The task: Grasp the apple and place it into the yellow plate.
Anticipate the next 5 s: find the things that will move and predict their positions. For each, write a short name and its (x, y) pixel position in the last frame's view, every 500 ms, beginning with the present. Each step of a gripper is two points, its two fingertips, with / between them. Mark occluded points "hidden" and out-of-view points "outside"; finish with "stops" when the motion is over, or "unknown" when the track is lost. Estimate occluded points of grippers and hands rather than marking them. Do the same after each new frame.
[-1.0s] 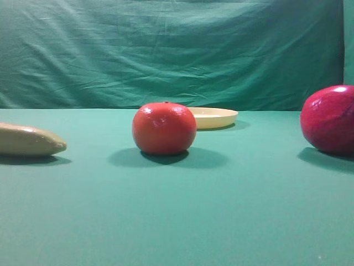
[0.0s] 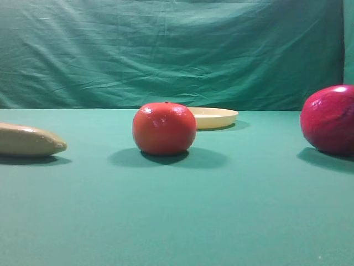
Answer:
glossy red apple: (339, 120) (339, 120) (339, 120) (339, 120) (339, 120) (339, 120) (339, 120) (339, 120) (342, 120) (291, 92) (240, 64)
black robot gripper: outside outside outside outside outside outside outside (340, 50)/(353, 49) (321, 124)/(353, 114) (272, 98)/(305, 91) (224, 71)/(257, 67)

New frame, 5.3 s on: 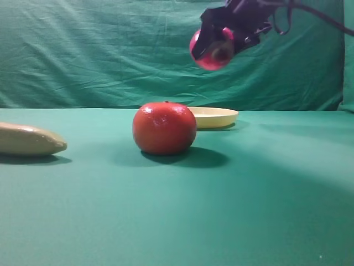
glossy red apple: (212, 49) (192, 80) (179, 98) (183, 99) (188, 99) (182, 99) stops
black robot gripper: (196, 56)/(230, 54) (182, 77)/(216, 74) (178, 73)/(207, 70) outside outside outside outside outside outside outside outside

